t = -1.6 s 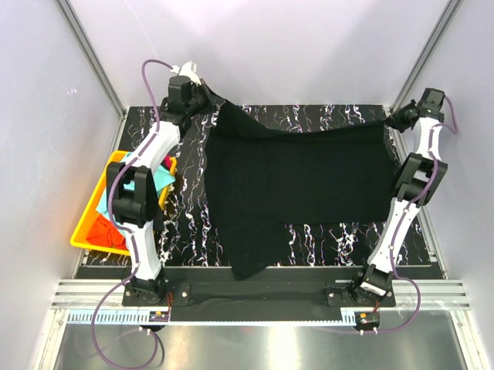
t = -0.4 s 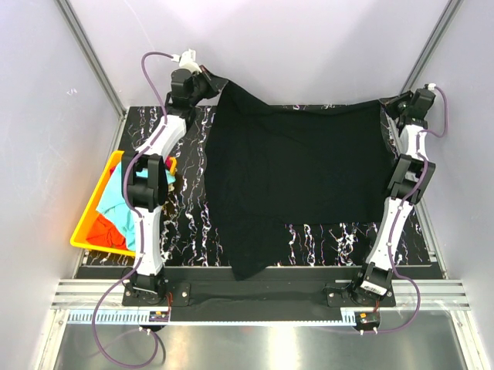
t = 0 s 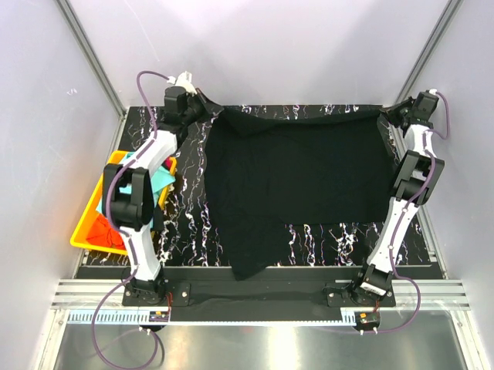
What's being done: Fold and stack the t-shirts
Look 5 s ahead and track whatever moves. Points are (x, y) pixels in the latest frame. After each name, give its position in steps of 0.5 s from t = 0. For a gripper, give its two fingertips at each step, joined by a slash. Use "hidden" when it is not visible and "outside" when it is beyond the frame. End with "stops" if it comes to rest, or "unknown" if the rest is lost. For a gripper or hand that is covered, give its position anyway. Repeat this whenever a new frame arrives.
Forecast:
robot's left gripper: (221, 107)/(221, 107) (222, 126)/(222, 126) (221, 137)/(221, 137) (217, 143)/(217, 143) (218, 149)/(218, 149) (218, 155)/(218, 155) (218, 159)/(218, 159) (217, 158)/(217, 158) (217, 161)/(217, 161) (198, 157)/(210, 151) (201, 136)/(213, 131)
robot's right gripper: (382, 111)/(382, 111) (385, 121)/(385, 121) (387, 131)/(387, 131) (387, 138)/(387, 138) (386, 142)/(386, 142) (386, 145)/(386, 145) (386, 147)/(386, 147) (386, 148)/(386, 148) (386, 150)/(386, 150) (382, 144)/(391, 152) (381, 123)/(393, 133)

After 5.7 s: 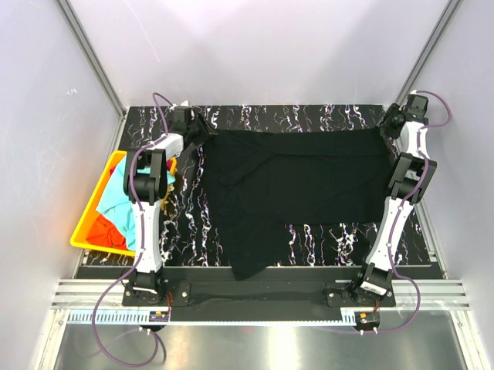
robot's left gripper: (208, 137)/(215, 132) (206, 134)/(207, 133) (205, 132)/(210, 127) (208, 128)/(214, 121) (214, 130)/(219, 125) (208, 134)/(217, 128) (207, 131)/(215, 124) (209, 135)/(214, 131) (211, 131)/(211, 131) stops

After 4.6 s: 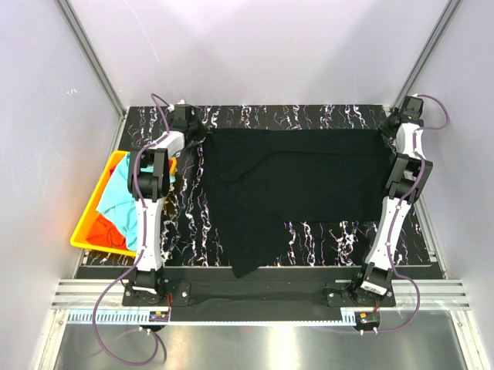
robot's left gripper: (209, 132)/(209, 132) (198, 133)/(208, 127) (199, 154)/(213, 148) (213, 178)/(226, 172) (224, 175)/(230, 171) (229, 160)/(229, 160) (229, 150)/(229, 150) (226, 143)/(226, 143) (226, 136)/(227, 136) (226, 133)/(226, 133) (226, 132)/(226, 132)
robot's right gripper: (380, 131)/(380, 131) (377, 125)/(387, 134) (354, 107)/(369, 119) (271, 163)/(282, 170) (269, 162)/(274, 165) (267, 164)/(267, 164) (261, 162)/(261, 162) (253, 156)/(253, 156) (250, 146)/(251, 147) (250, 152)/(251, 155) (247, 150)/(249, 155)

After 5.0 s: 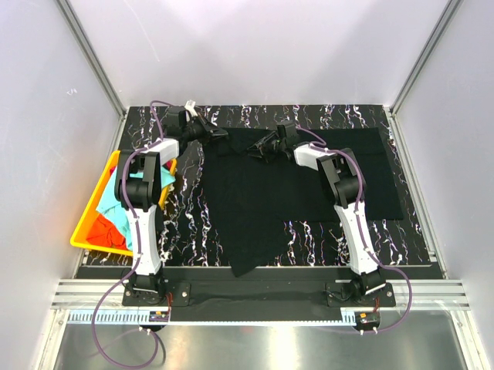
robot's left gripper: (226, 132)/(226, 132) (226, 136)/(226, 136) (224, 140)/(224, 140) (223, 151)/(223, 151) (229, 174)/(229, 174) (227, 178)/(229, 176) (225, 184)/(230, 179) (230, 179)/(231, 177) (231, 178)/(231, 178) (225, 186)/(229, 182) (220, 149)/(225, 144)
robot's right gripper: (247, 150)/(249, 155) (250, 153)/(250, 153) (253, 152)/(253, 152) (259, 162)/(259, 162) (269, 164)/(269, 164) (270, 166)/(270, 166) (269, 169)/(274, 173) (270, 174)/(274, 177) (275, 174)/(275, 174) (278, 169)/(283, 174) (298, 162)/(307, 167)

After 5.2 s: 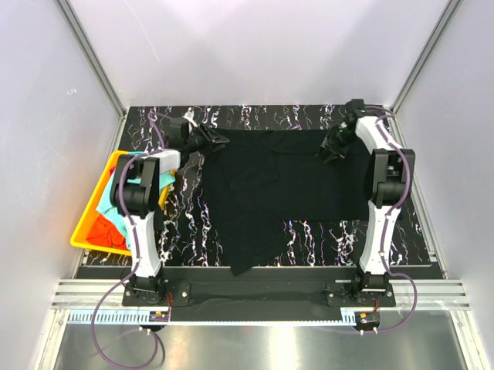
robot's left gripper: (224, 144)/(227, 139) (218, 141)/(220, 135) (208, 138)/(212, 132) (203, 123)/(210, 116) (203, 124)/(210, 117) (207, 133)/(212, 126) (208, 132)/(209, 131) (205, 129)/(205, 129) (204, 126)/(205, 124) (193, 125)/(200, 119) (213, 217)/(224, 213)
robot's right gripper: (318, 156)/(326, 161) (348, 157)/(356, 164) (348, 160)/(356, 168) (348, 132)/(355, 141) (347, 125)/(353, 133) (347, 127)/(353, 134) (352, 137)/(354, 140) (356, 139)/(356, 140) (352, 134)/(355, 139) (363, 129)/(374, 140) (344, 167)/(358, 178)

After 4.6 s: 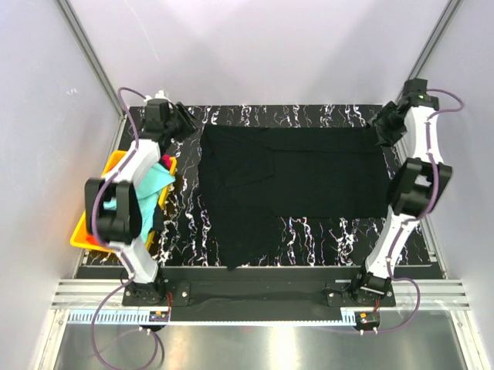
black t-shirt: (289, 182) (289, 182) (289, 182) (289, 182) (289, 182) (289, 180) (289, 179) (289, 179) (289, 179) (288, 178) (292, 166)
robot's left gripper: (195, 131)/(203, 124) (214, 222)/(225, 218) (213, 248)/(224, 242) (224, 245)/(226, 244) (226, 243)/(226, 243) (238, 224)/(238, 224) (239, 222)/(239, 222) (234, 227)/(234, 227) (232, 228)/(232, 228) (230, 220)/(230, 220) (230, 163)/(230, 163)
robot's right gripper: (365, 132)/(376, 144) (343, 172)/(357, 184) (343, 183)/(358, 194) (343, 183)/(358, 194) (357, 189)/(369, 201) (386, 211)/(393, 226) (390, 208)/(396, 223) (392, 205)/(396, 217) (393, 211)/(393, 211) (390, 208)/(390, 208) (391, 184)/(391, 184)

